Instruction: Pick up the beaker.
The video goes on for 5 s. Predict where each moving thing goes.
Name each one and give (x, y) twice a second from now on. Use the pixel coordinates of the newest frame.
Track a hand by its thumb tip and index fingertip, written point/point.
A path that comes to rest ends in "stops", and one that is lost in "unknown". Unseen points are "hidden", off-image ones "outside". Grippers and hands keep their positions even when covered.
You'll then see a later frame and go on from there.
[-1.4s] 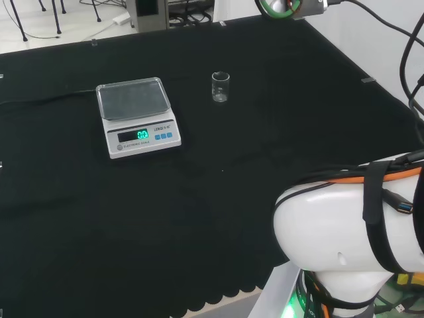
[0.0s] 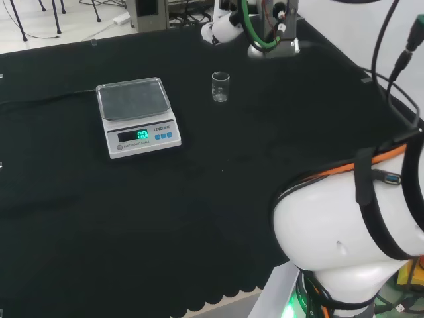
white robot hand: (206, 34)/(225, 9) (201, 54)/(217, 32) (190, 65)/(203, 44) (180, 62)/(187, 33) (186, 70)/(192, 47) (191, 67)/(197, 46) (196, 69)/(202, 50) (203, 77)/(210, 60) (208, 88)/(218, 69) (216, 91)/(222, 72) (219, 84)/(221, 67)

